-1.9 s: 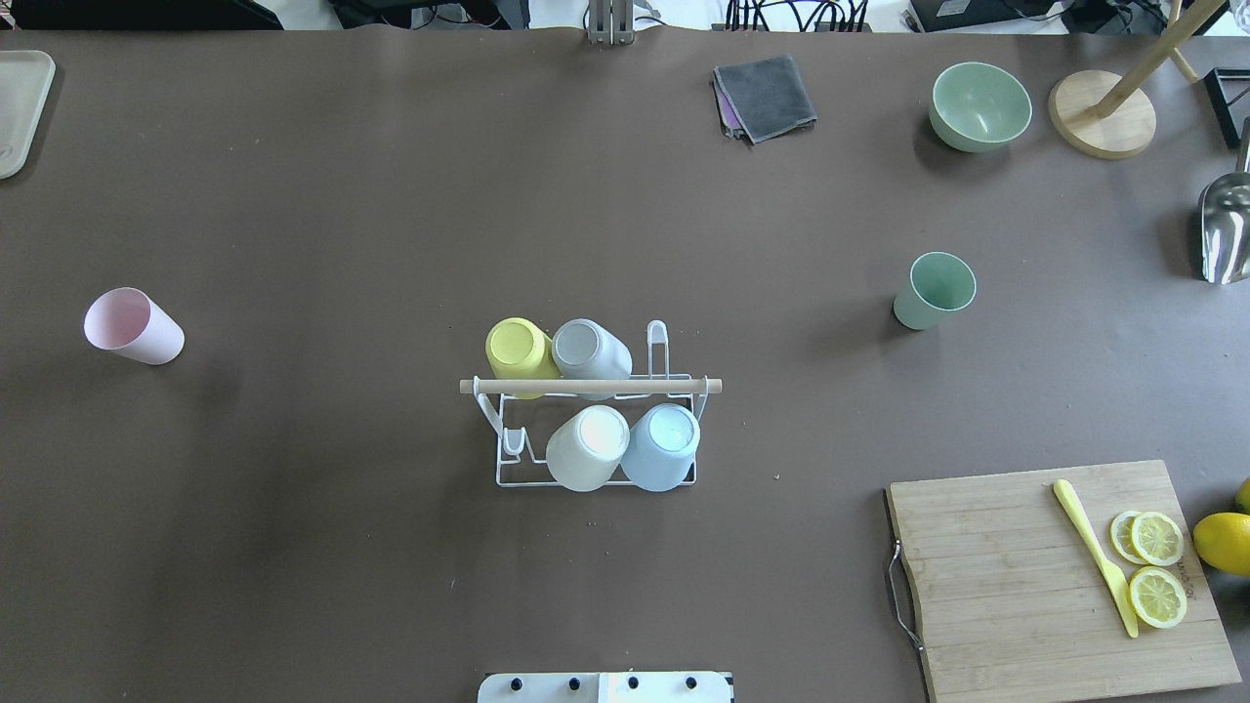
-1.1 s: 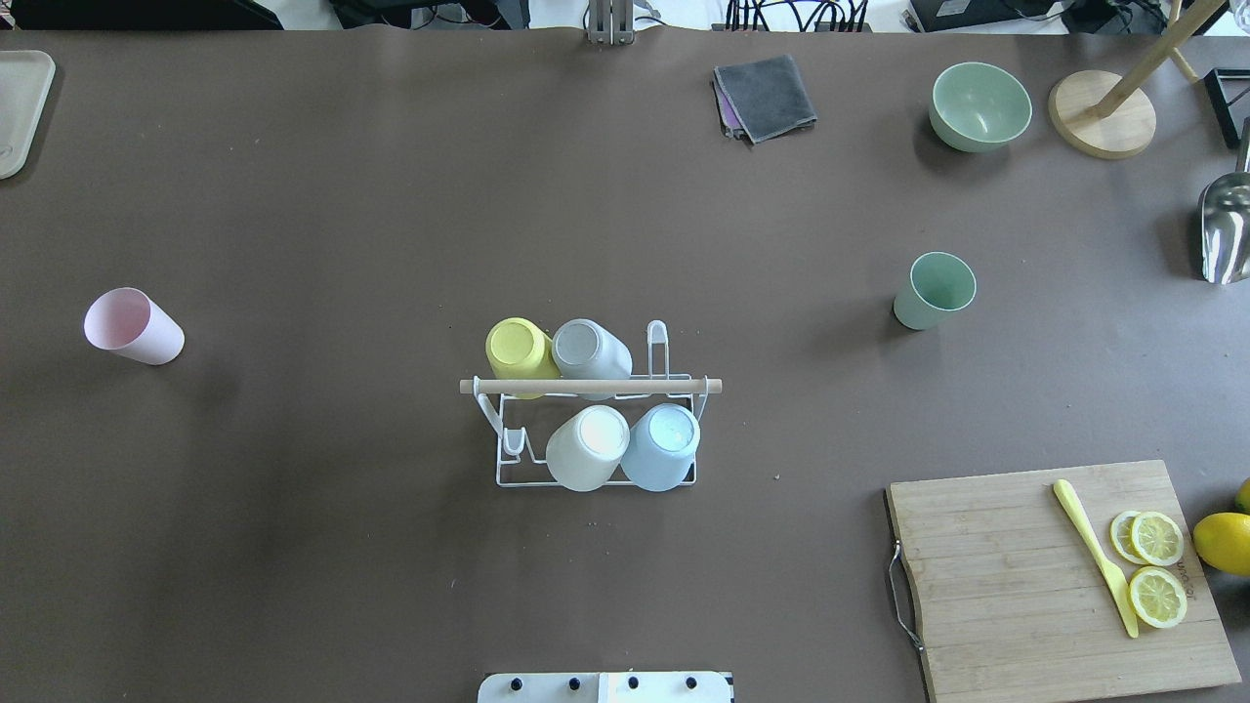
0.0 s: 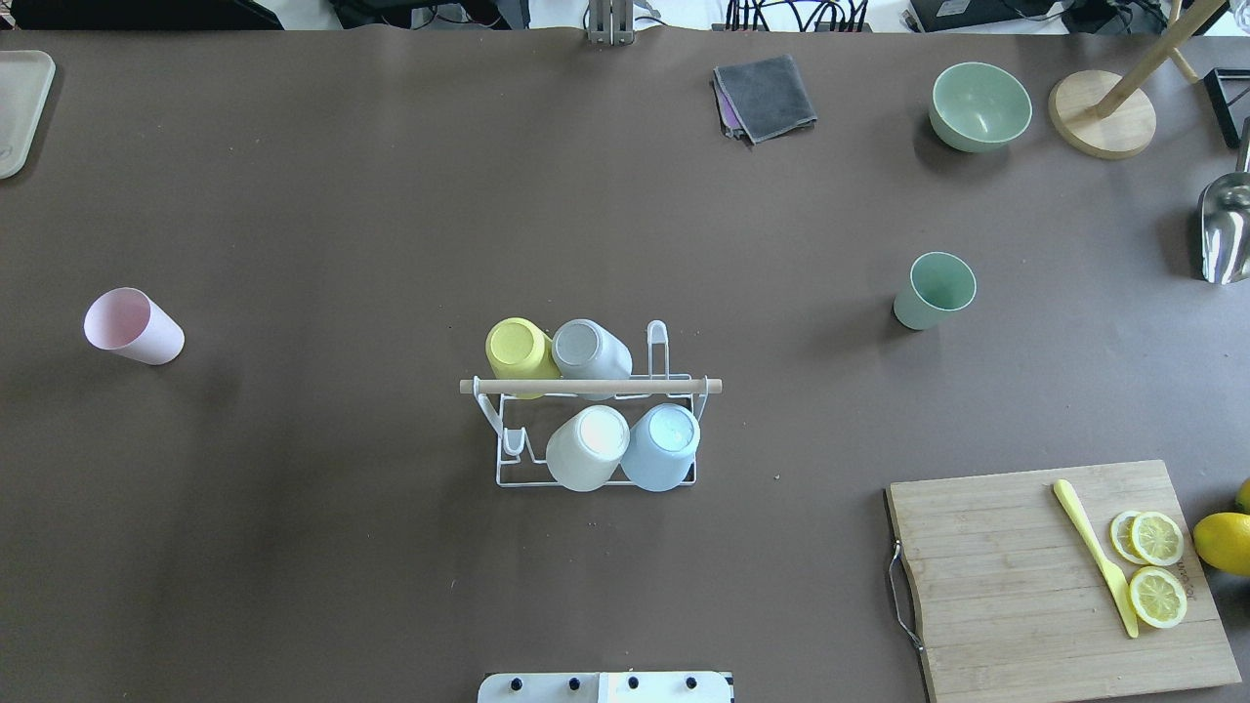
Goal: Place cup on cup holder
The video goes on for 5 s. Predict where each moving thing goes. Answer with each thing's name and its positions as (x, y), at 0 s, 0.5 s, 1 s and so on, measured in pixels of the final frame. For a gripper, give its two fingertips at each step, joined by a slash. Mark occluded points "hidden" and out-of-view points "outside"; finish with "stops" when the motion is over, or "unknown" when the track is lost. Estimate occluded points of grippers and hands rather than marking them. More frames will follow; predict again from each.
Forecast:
robot's left gripper: outside outside outside outside outside outside outside outside outside/(10, 242) outside/(62, 246) (44, 245)/(118, 268)
robot's right gripper: outside outside outside outside (1132, 288)/(1200, 251) (1019, 284)/(1078, 244) (921, 261)/(971, 218) (885, 275)/(924, 225) (879, 303)/(908, 249) (889, 324)/(914, 269) (903, 335)/(925, 280)

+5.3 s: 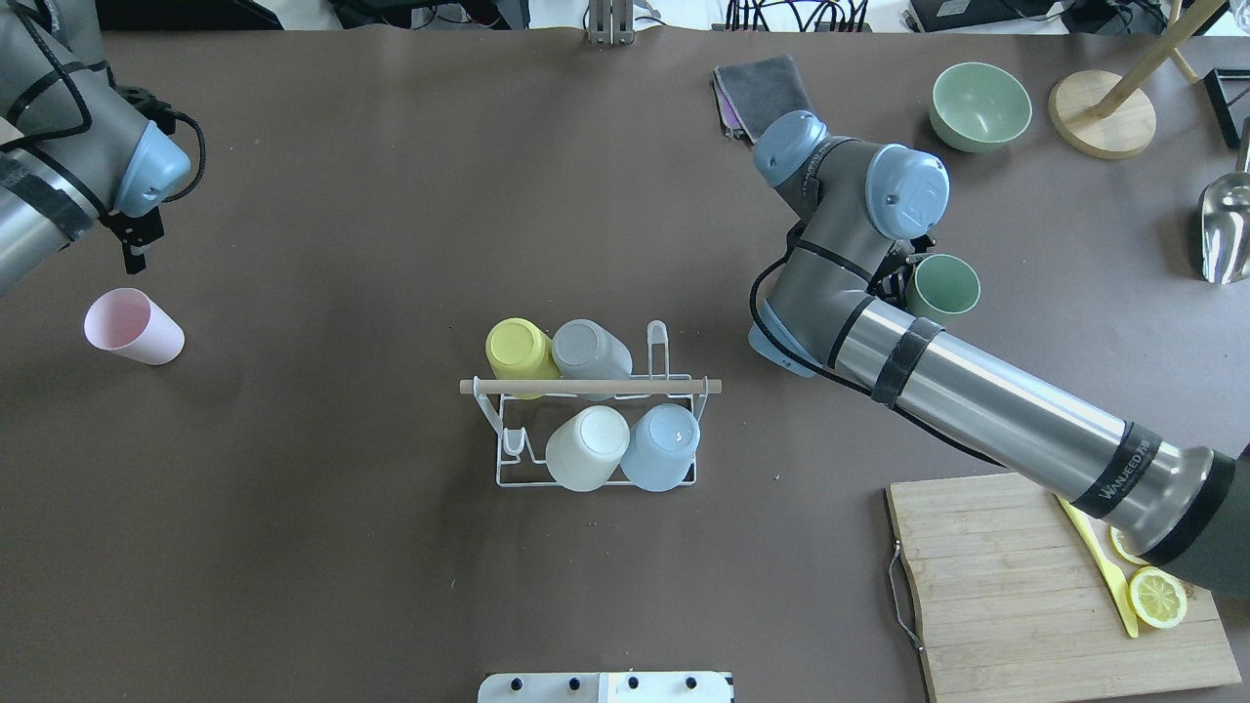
mint green cup: (937, 293) (946, 293) (954, 293) (960, 293) (971, 276) (997, 248) (1043, 211) hidden (1047, 234) (1038, 232) (1020, 227)
robot's left gripper: (59, 247)/(130, 270) (86, 251)/(153, 273) (98, 265)/(167, 285) (97, 278)/(167, 294) (102, 290)/(172, 302) (107, 297)/(176, 306) (116, 310)/(185, 320) (116, 323)/(184, 333) (112, 326)/(180, 337) stops
robot's right gripper: (911, 339)/(932, 284) (922, 340)/(942, 285) (932, 337)/(951, 282) (938, 337)/(957, 283) (945, 328)/(960, 286) (974, 296)/(985, 254) (1019, 260)/(1030, 222) (1044, 249)/(1055, 208) (1019, 252)/(1027, 209) (1017, 277)/(1024, 239) (1014, 264)/(1015, 222)

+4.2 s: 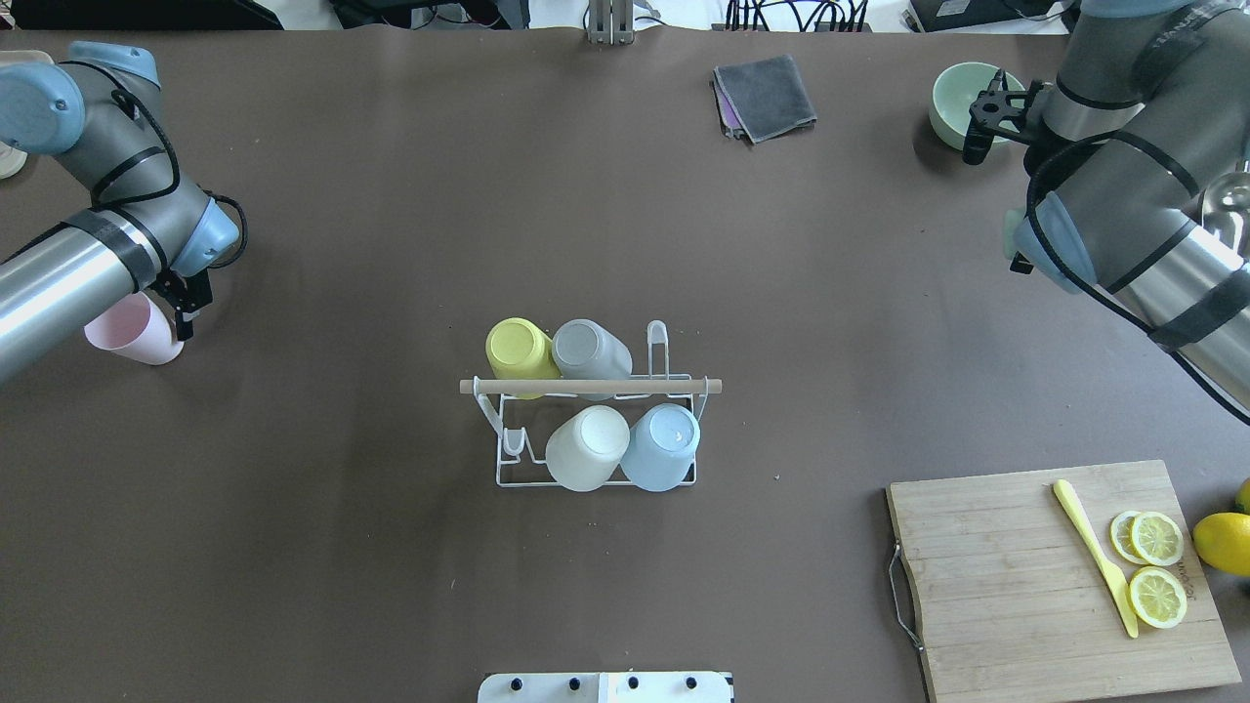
pink cup: (133, 326) (126, 323) (120, 319) (103, 307) (90, 255) (97, 207) (152, 145) (254, 143) (324, 158) (365, 183) (406, 209)
mint green cup: (1047, 234) (1030, 229) (1012, 224) (988, 219) (948, 209) (920, 199) (881, 172) (847, 149) (799, 156) (735, 195) (672, 233)
robot's left gripper: (112, 328)/(180, 338) (113, 331)/(178, 340) (121, 336)/(170, 343) (95, 315)/(148, 324) (82, 260)/(134, 275) (98, 198)/(144, 221) (148, 119)/(190, 152) (283, 118)/(325, 148) (324, 112)/(360, 146) (374, 117)/(404, 158) (420, 166)/(451, 211)
robot's right gripper: (1017, 269)/(1025, 230) (1021, 269)/(1025, 229) (1002, 257)/(1002, 214) (960, 256)/(955, 211) (919, 248)/(910, 203) (896, 241)/(890, 193) (850, 209)/(852, 155) (818, 173)/(830, 118) (734, 167)/(758, 116) (653, 185)/(685, 141) (614, 225)/(649, 185)

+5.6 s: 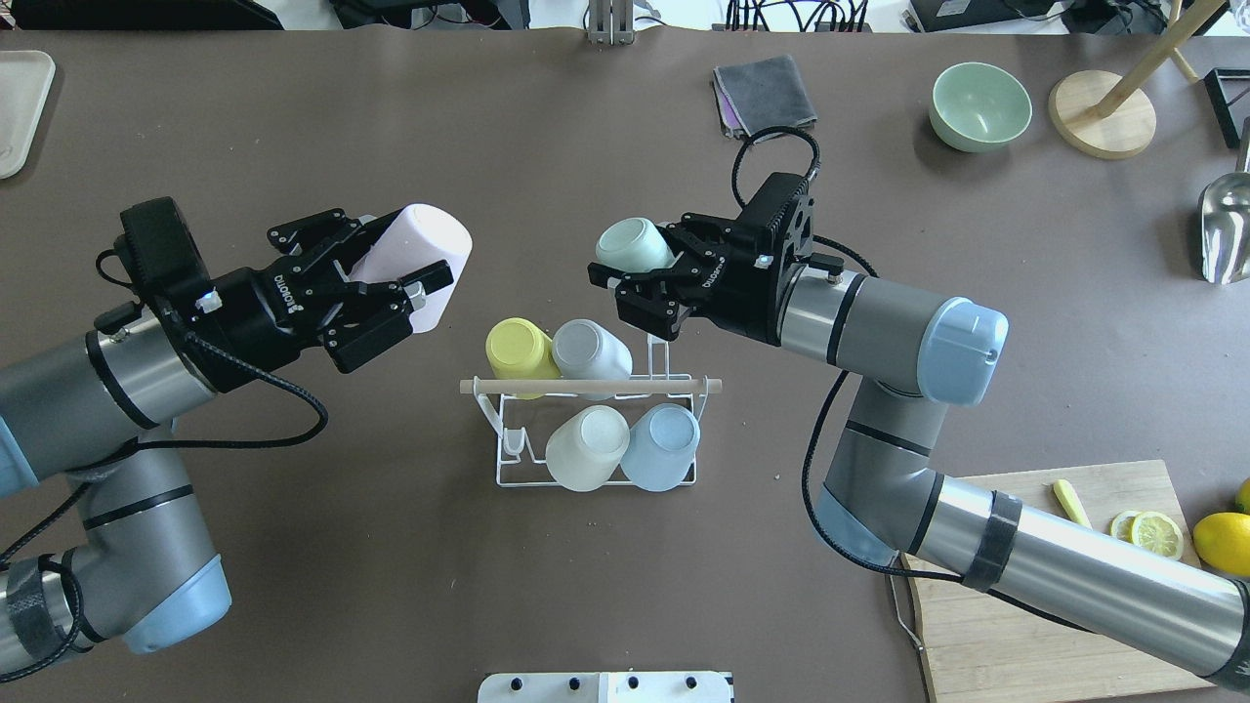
pink cup: (410, 266) (437, 318) (474, 345) (492, 365) (509, 385) (516, 396) (516, 399) (514, 402) (512, 406) (511, 409) (511, 425)
mint green cup: (641, 269) (632, 294) (629, 307) (632, 308) (636, 310) (640, 316) (649, 331) (655, 341) stops
robot's left gripper: (419, 223)/(452, 271) (445, 273)/(480, 327) (484, 303)/(520, 359) (517, 333)/(553, 389) (523, 351)/(559, 406) (519, 355)/(556, 407) (520, 356)/(556, 408) (518, 362)/(555, 415) (515, 367)/(551, 419) stops
robot's right gripper: (589, 266)/(625, 227) (580, 293)/(616, 253) (580, 311)/(615, 268) (588, 314)/(623, 270) (590, 314)/(624, 270) (595, 318)/(633, 268) (598, 329)/(643, 270) (592, 331)/(638, 271) (565, 325)/(617, 263) (583, 297)/(643, 235) (667, 290)/(727, 233)

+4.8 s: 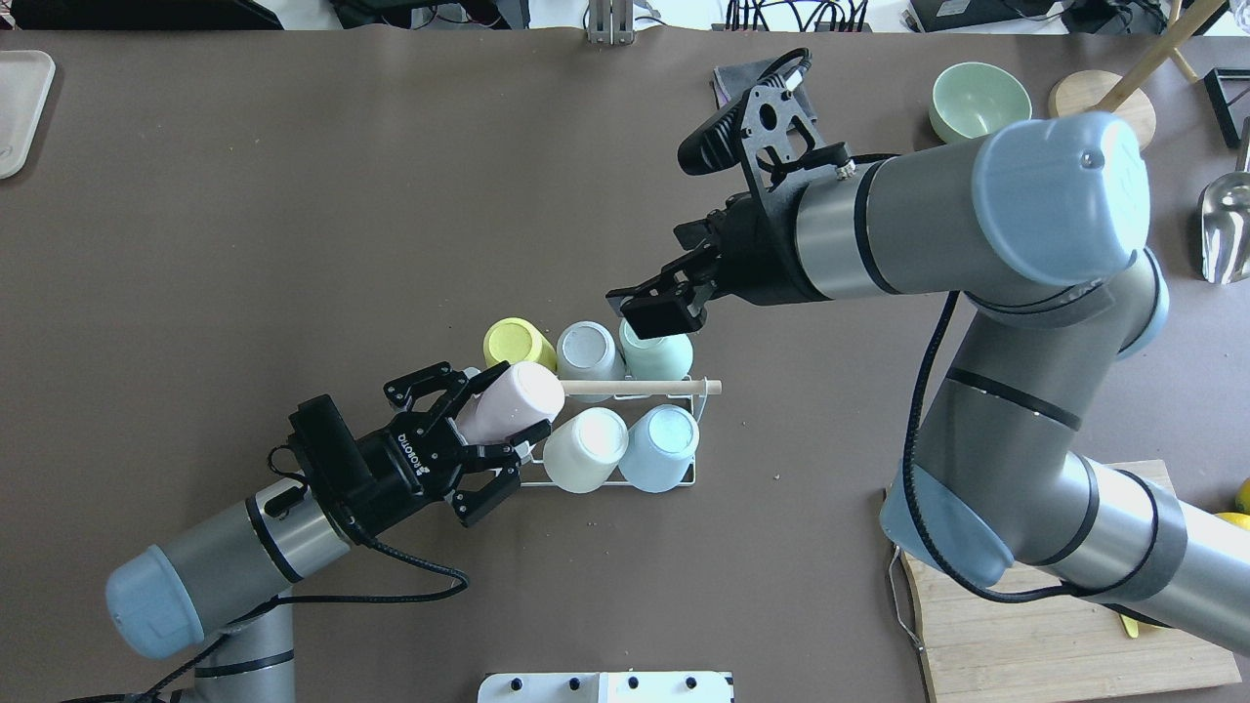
pink cup: (510, 410) (512, 444) (513, 457) stops
robot's left gripper: (512, 370)/(548, 422) (501, 373)/(537, 427) (471, 375)/(521, 444) (465, 364)/(515, 433) (436, 269)/(496, 335) (357, 132)/(430, 192) (241, 30)/(319, 91) (119, 37)/(206, 95) (7, 134)/(103, 181) outside outside
robot's right gripper: (611, 298)/(672, 237) (799, 237)/(848, 173) (1021, 157)/(1077, 95) outside outside outside outside outside outside outside outside

